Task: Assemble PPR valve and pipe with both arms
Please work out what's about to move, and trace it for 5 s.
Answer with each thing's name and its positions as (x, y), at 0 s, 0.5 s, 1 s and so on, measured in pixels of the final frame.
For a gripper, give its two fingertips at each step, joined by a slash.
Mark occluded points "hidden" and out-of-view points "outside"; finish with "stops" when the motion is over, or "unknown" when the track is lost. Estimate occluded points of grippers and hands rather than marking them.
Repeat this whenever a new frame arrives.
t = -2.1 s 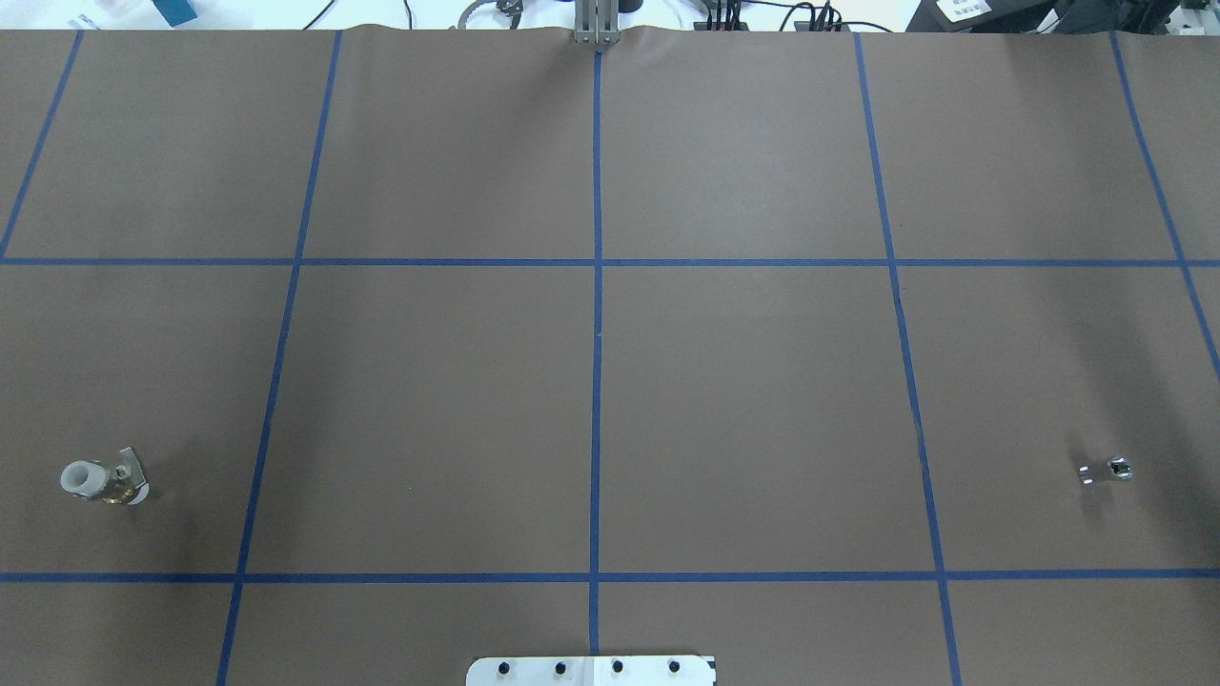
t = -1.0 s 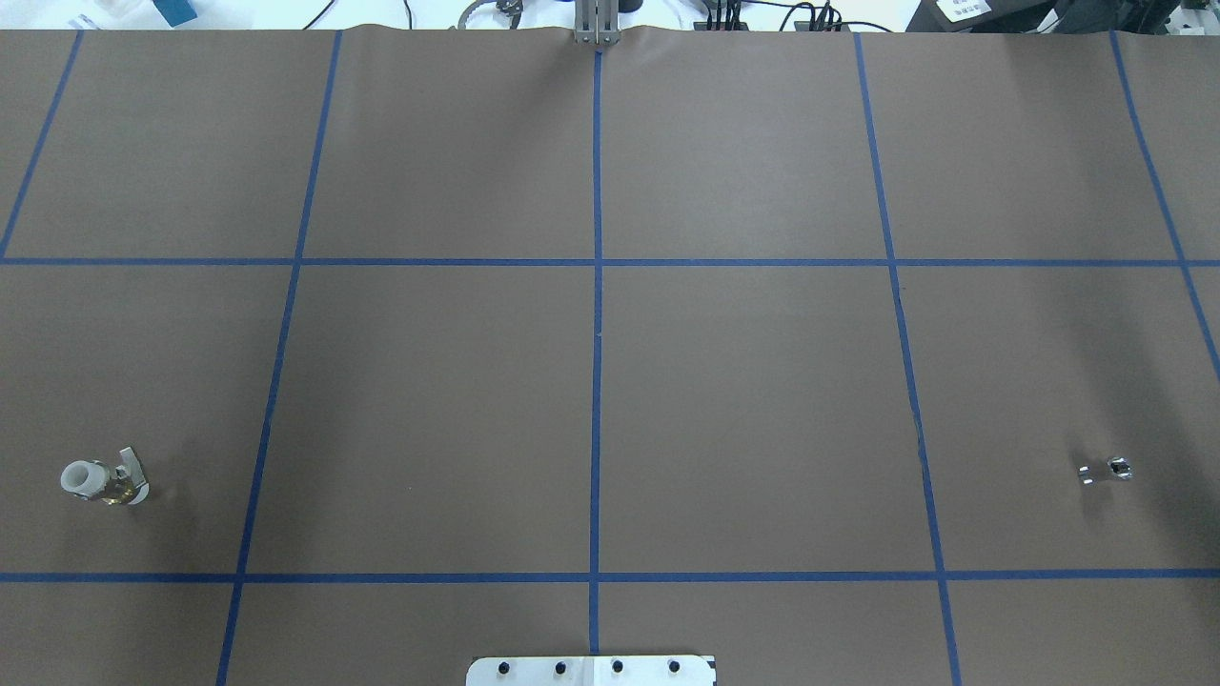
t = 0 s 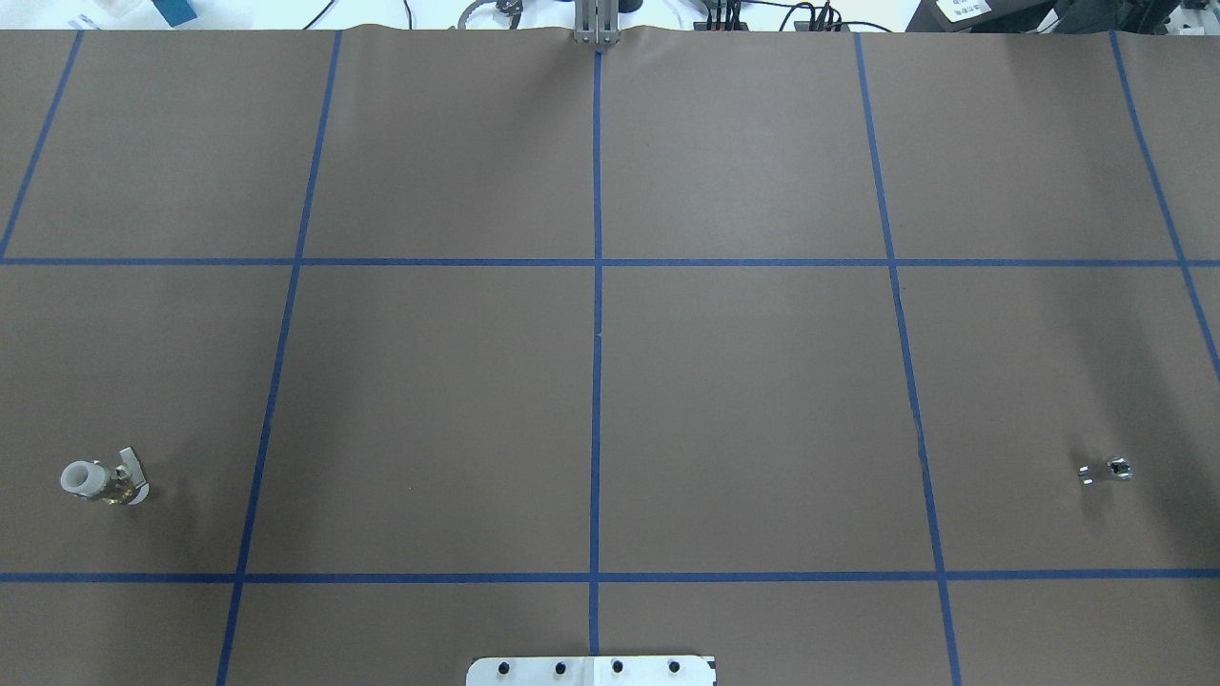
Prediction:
white and brass PPR valve: (107, 480) (107, 480) (107, 480) (107, 480) (107, 480) (107, 480) (111, 479) (146, 467) (307, 406) (449, 350) (515, 319)
robot's left gripper: outside outside/(60, 350) (53, 414)/(129, 414) (26, 450)/(105, 449) (34, 470)/(113, 471) (49, 476)/(114, 478) (72, 478)/(102, 479) (102, 467)/(132, 467) (258, 389)/(291, 388) (440, 333)/(473, 331) (559, 278)/(589, 274)

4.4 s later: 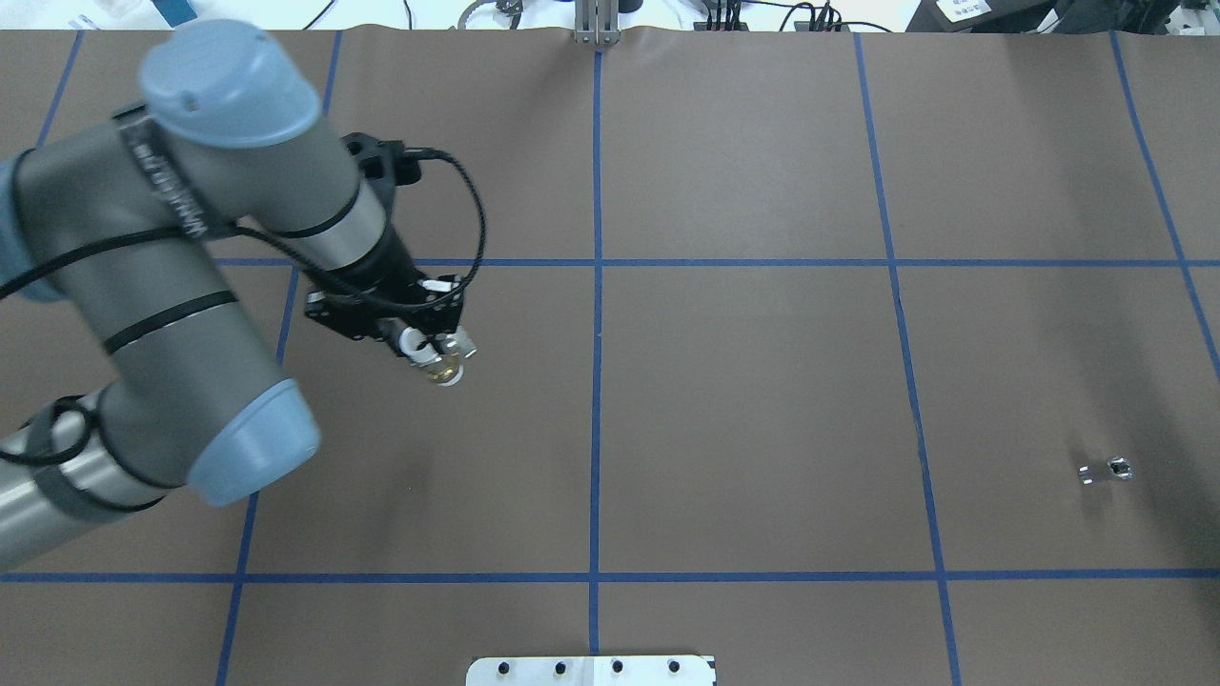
white and brass PPR valve: (437, 356) (502, 326) (567, 295) (599, 282) (600, 285) (600, 289) (600, 293) (600, 297) stops
robot's left gripper: (403, 349)/(436, 347) (548, 284)/(579, 281) (578, 269)/(607, 266) (583, 281)/(612, 278) (583, 286)/(611, 282) (581, 287)/(609, 283) (582, 291)/(610, 287) (583, 294)/(610, 290) stops

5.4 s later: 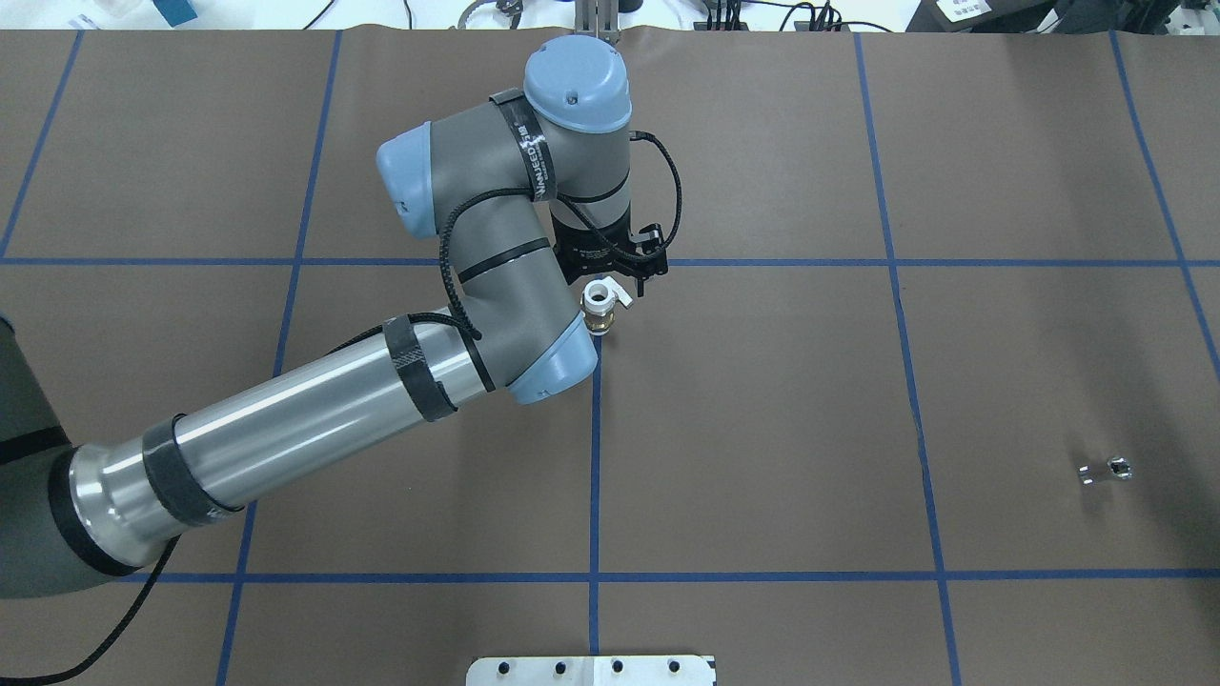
small chrome pipe fitting: (1104, 471) (1104, 471) (1104, 471) (1104, 471) (1104, 471) (1104, 471) (1104, 471) (1104, 471) (1104, 471) (1093, 465) (1014, 389)
robot's left gripper: (564, 302)/(633, 293) (469, 316)/(548, 306) (280, 343)/(361, 347) (171, 346)/(255, 353) (168, 344)/(253, 349) (171, 346)/(256, 349) (171, 346)/(257, 348) (172, 346)/(257, 348) (171, 345)/(257, 347) stops
robot's right gripper: outside (1157, 312)/outside (1074, 356)/(1139, 357) (1056, 404)/(1129, 413) (1071, 440)/(1144, 449) (1078, 450)/(1148, 459) (1076, 457)/(1143, 466) (1080, 464)/(1133, 471) (1090, 468)/(1119, 472) (1084, 465)/(1107, 468) (1011, 391)/(1035, 395)

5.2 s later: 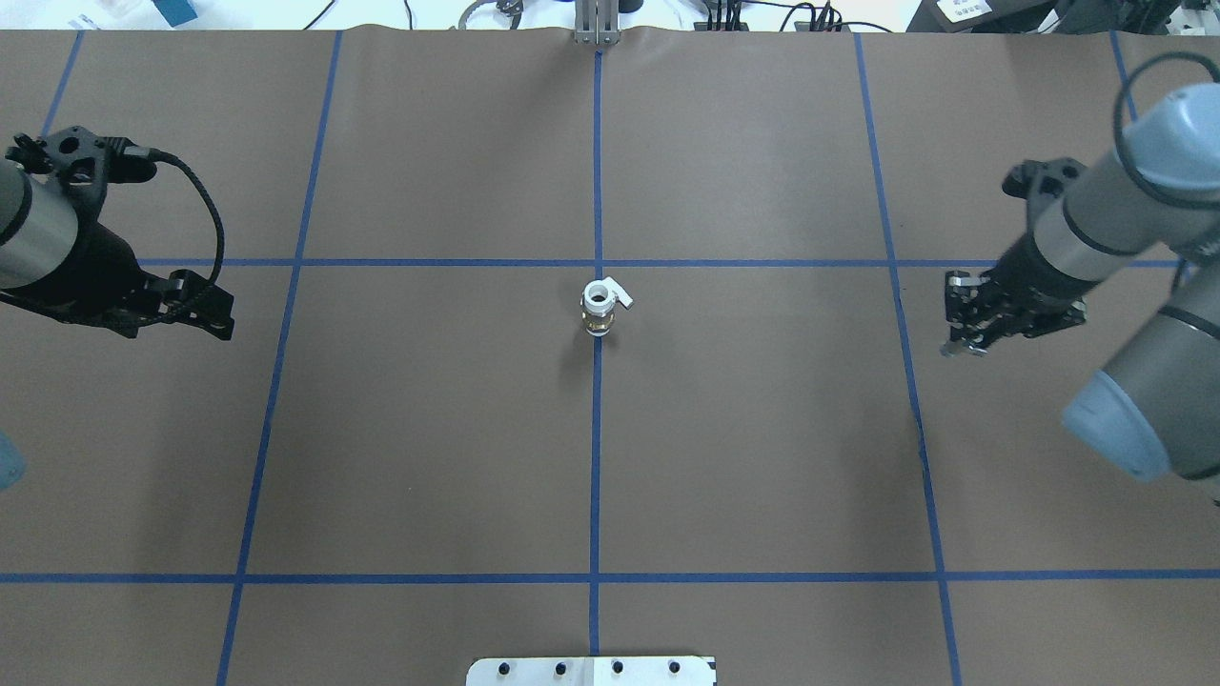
small chrome pipe fitting: (965, 339) (824, 291) (700, 270) (631, 262) (604, 267) (602, 272) stops
robot's left gripper: (141, 327)/(227, 331) (49, 295)/(130, 310) outside/(74, 294) outside/(59, 304) stops
robot's right gripper: (951, 341)/(975, 346) (810, 285)/(834, 292) (668, 261)/(692, 270) (598, 248)/(621, 258) (587, 260)/(609, 270) (587, 265)/(609, 274) stops

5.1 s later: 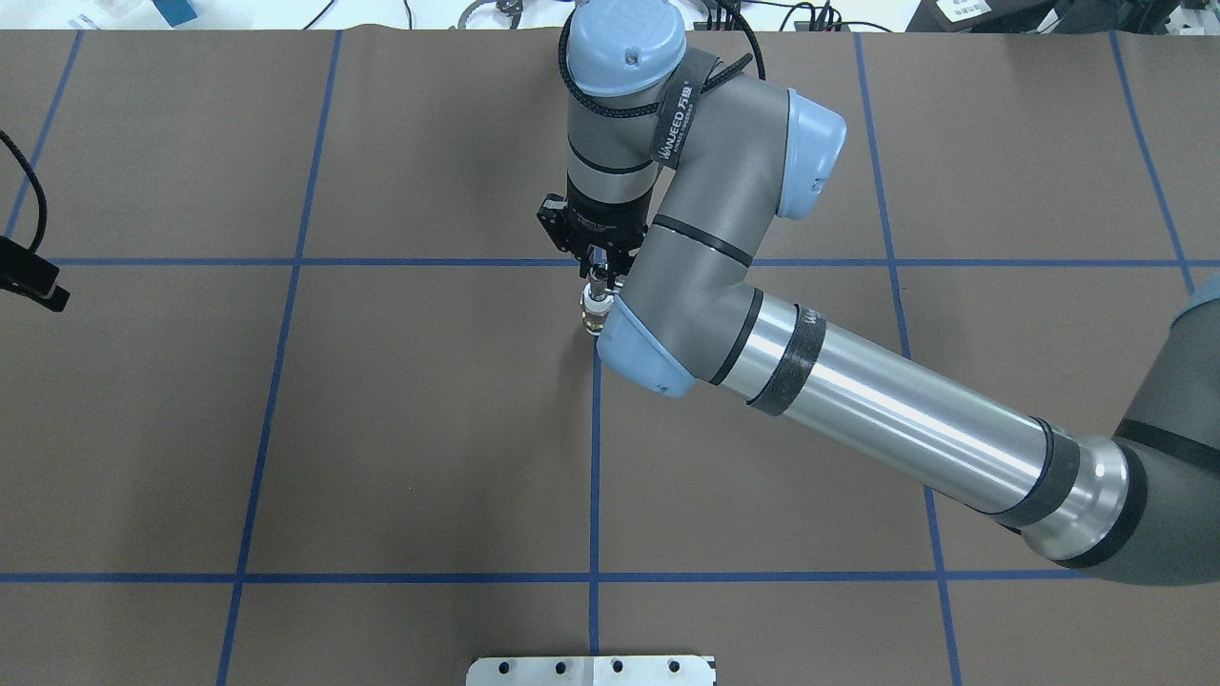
robot's left gripper: outside/(59, 302) outside/(59, 302) outside/(59, 302) outside/(57, 303) outside/(56, 304) outside/(56, 304) outside/(56, 305) outside/(56, 305) outside/(56, 304) outside/(54, 303) outside/(13, 279)
robot's right gripper: (585, 273)/(608, 282) (587, 274)/(609, 283) (586, 277)/(608, 286) (587, 279)/(608, 288) (587, 281)/(608, 289) (587, 280)/(609, 289) (586, 282)/(608, 290) (583, 280)/(613, 292) (562, 268)/(633, 295) (591, 266)/(663, 294) (781, 293)/(859, 312)

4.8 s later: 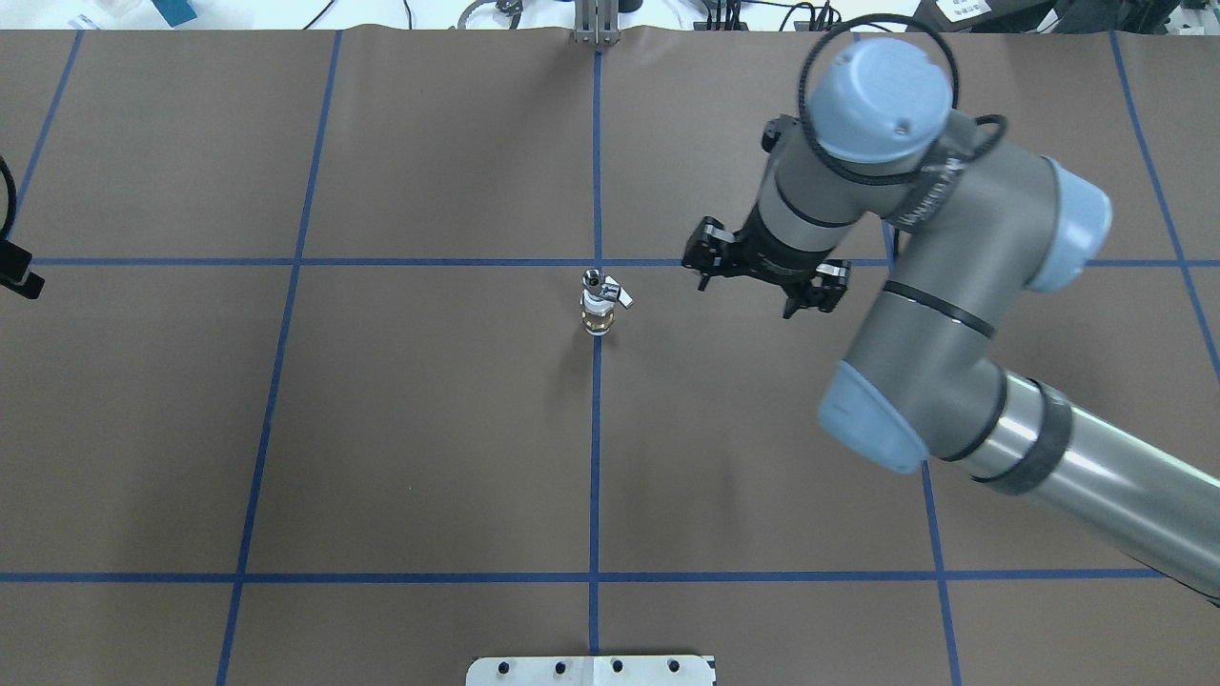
robot's left gripper: outside/(33, 289) outside outside outside outside outside outside outside stops
robot's right gripper: (704, 285)/(780, 310) (910, 286)/(991, 296) (1125, 279)/(1208, 281) (1218, 283)/outside outside outside outside outside stops

